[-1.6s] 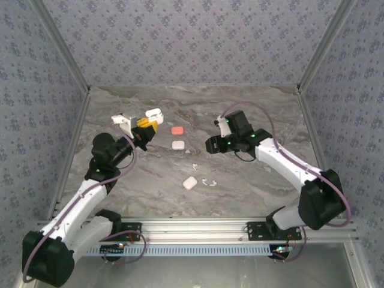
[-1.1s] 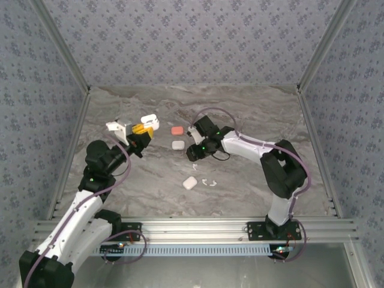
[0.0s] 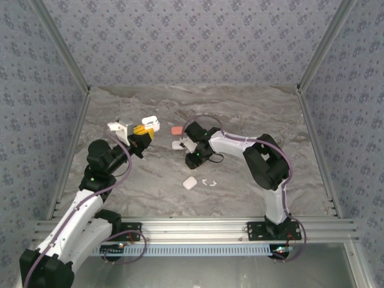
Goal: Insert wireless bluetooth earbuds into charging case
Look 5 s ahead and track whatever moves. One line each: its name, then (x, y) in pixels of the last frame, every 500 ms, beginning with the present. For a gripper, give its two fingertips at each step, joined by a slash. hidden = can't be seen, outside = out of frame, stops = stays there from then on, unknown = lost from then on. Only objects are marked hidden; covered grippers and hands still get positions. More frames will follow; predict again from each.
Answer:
white charging case: (151, 124) (151, 125) (151, 125) (155, 126) (164, 128) (174, 130) (181, 131) (188, 131) (194, 130) stops
white earbud: hidden hidden hidden hidden hidden (207, 126) (204, 126) (199, 126) (194, 126) (193, 128) (193, 130)
robot's left gripper: (147, 126)/(150, 127) (148, 126)/(150, 128) (148, 126)/(150, 128) (148, 126)/(151, 128) (148, 127)/(151, 128) (164, 132)/(167, 134) (186, 128)/(188, 131) (192, 129)/(193, 131) stops
robot's right gripper: (190, 166)/(195, 163) (191, 167)/(195, 163) (192, 168)/(196, 164) (193, 170)/(198, 166) (195, 168)/(197, 167) (204, 136)/(206, 135) (203, 123)/(206, 121) (196, 123)/(199, 121) (193, 127)/(196, 124) (194, 130)/(197, 126) (196, 126)/(202, 119)

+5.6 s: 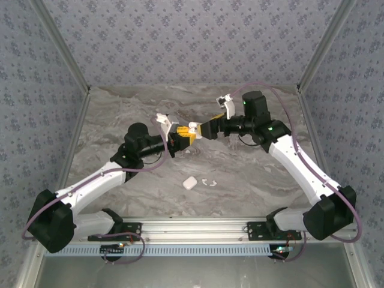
white charging case: (196, 130) (196, 130) (196, 132) (185, 135) (174, 139) (174, 150) (177, 159) (178, 161) stops
robot's left gripper: (193, 130)/(195, 133) (193, 130)/(195, 133) (193, 130)/(194, 133) (189, 130)/(191, 132) (170, 135)/(172, 136) (169, 150)/(171, 150) (177, 160)/(179, 159) (172, 160)/(180, 158) (153, 145)/(167, 143) (127, 133)/(145, 129) (122, 136)/(142, 132)
robot's right gripper: (198, 129)/(210, 122) (190, 134)/(199, 126) (193, 134)/(201, 124) (210, 120)/(226, 113) (229, 121)/(245, 125) (226, 122)/(241, 126) (225, 126)/(241, 129) (227, 129)/(243, 132) (225, 137)/(241, 129) (203, 173)/(202, 150) (197, 185)/(189, 166)

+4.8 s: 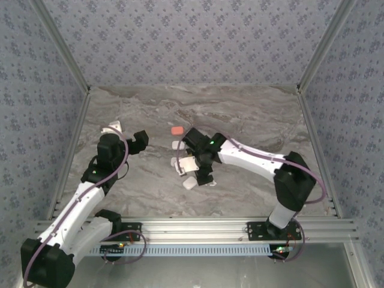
white charging case: (190, 183) (189, 183) (188, 182) (192, 168) (204, 142) (208, 135) (208, 135) (207, 136) (204, 133) (204, 129) (205, 128)
robot's left gripper: (123, 135)/(142, 130) (122, 138)/(141, 134) (122, 138)/(141, 134) (128, 139)/(146, 136) (163, 137)/(175, 138) (193, 137)/(202, 140) (201, 136)/(206, 137) (204, 135)/(207, 136) (203, 134)/(205, 135) (202, 127)/(204, 130) (203, 126)/(205, 129)
robot's right gripper: (199, 181)/(191, 160) (196, 186)/(189, 172) (196, 187)/(191, 178) (193, 174)/(192, 165) (207, 143)/(211, 135) (208, 141)/(212, 133) (206, 142)/(210, 133) (204, 143)/(209, 134) (209, 143)/(222, 125) (217, 129)/(232, 116) (208, 129)/(221, 115)

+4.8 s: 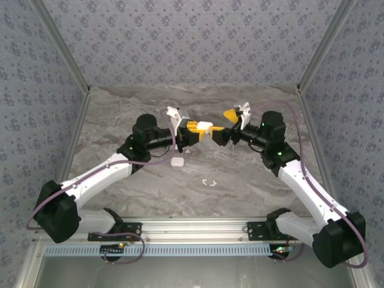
white charging case: (205, 128) (205, 128) (203, 128) (195, 129) (182, 139) (180, 140) (177, 140) stops
robot's left gripper: (203, 126)/(205, 130) (202, 125)/(204, 129) (204, 129)/(206, 132) (193, 130)/(196, 133) (178, 140)/(181, 143) (174, 142)/(176, 144) stops
robot's right gripper: (210, 129)/(223, 114) (208, 127)/(221, 113) (210, 122)/(224, 110) (220, 133)/(234, 126) (207, 175)/(217, 170) (197, 178)/(205, 173) (199, 184)/(206, 179) (202, 184)/(206, 181) (200, 178)/(207, 173) (202, 181)/(206, 175) (202, 182)/(206, 177)

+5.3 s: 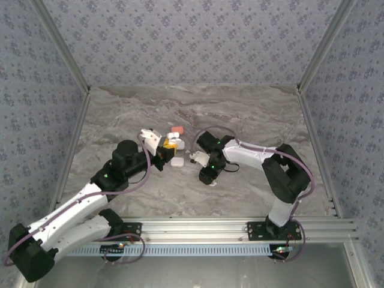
white charging case: (175, 141) (175, 141) (175, 141) (175, 141) (175, 140) (175, 140) (176, 141) (181, 142) (191, 142) (203, 140) (203, 140)
white earbud: hidden hidden hidden hidden (202, 182) hidden hidden hidden (212, 138) (208, 129) (205, 133)
robot's left gripper: (173, 141)/(175, 144) (173, 141)/(176, 144) (173, 141)/(176, 144) (173, 141)/(176, 144) (172, 141)/(175, 143) (172, 141)/(175, 143) (172, 141)/(175, 143) (174, 141)/(177, 144) (191, 141)/(193, 143) (203, 140)/(205, 143) (203, 140)/(205, 143)
robot's right gripper: (204, 182)/(208, 176) (207, 181)/(211, 176) (207, 185)/(210, 179) (202, 186)/(206, 180) (202, 178)/(206, 172) (201, 184)/(204, 179) (201, 184)/(203, 181) (204, 167)/(206, 166) (217, 137)/(218, 136) (208, 129)/(210, 127) (204, 133)/(206, 131)

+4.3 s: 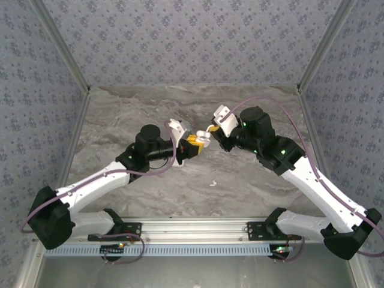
white charging case: (203, 140) (203, 140) (203, 140) (204, 139) (204, 138) (204, 135) (204, 130) (196, 134) (187, 138) stops
white earbud: (209, 128) (206, 132) (203, 135) (201, 138) (201, 138) (201, 135) (200, 131) (192, 135) (184, 139) stops
robot's left gripper: (202, 140)/(204, 143) (203, 140)/(205, 143) (203, 140)/(205, 143) (203, 140)/(205, 143) (204, 139)/(206, 142) (205, 136)/(206, 139) (202, 130)/(204, 134) (188, 135)/(190, 139) (185, 139)/(187, 142) stops
robot's right gripper: (211, 128)/(212, 126) (205, 132)/(206, 130) (204, 136)/(206, 134) (203, 139)/(204, 136) (203, 139)/(206, 134) (202, 137)/(207, 129) (222, 127)/(230, 121) (224, 170)/(233, 168) (216, 181)/(226, 182) (211, 182)/(221, 184) (213, 183)/(219, 184)

